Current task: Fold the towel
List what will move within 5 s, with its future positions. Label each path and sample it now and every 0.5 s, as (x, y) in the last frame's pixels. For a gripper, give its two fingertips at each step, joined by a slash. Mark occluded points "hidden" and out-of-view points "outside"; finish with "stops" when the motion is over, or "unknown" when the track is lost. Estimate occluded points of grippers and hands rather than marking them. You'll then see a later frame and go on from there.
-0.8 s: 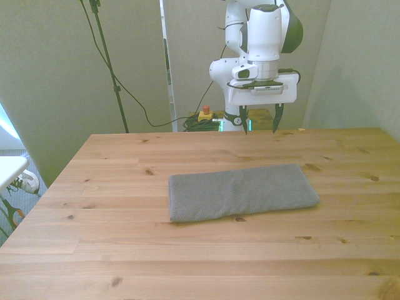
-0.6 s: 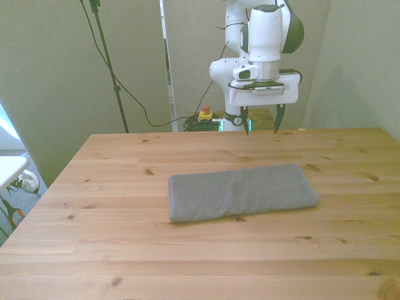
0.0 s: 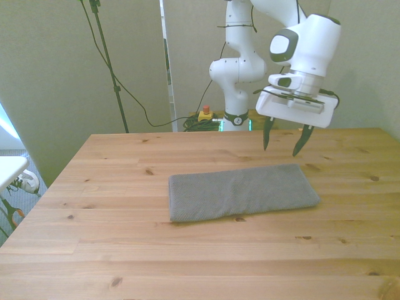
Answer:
gray towel: (239, 193) (239, 193) (239, 193) (239, 193) (239, 193) (239, 192) (233, 191) (221, 189) (207, 187) (202, 189) (201, 191)
gripper: (270, 151)/(296, 158) (300, 163)/(323, 173) (294, 166)/(314, 178) (280, 170)/(300, 183) (282, 175)/(301, 185) (286, 178)/(298, 185) (288, 171)/(290, 172) (255, 153)/(255, 153) (211, 143)/(211, 143) (192, 155)/(192, 155) (186, 169)/(186, 169)

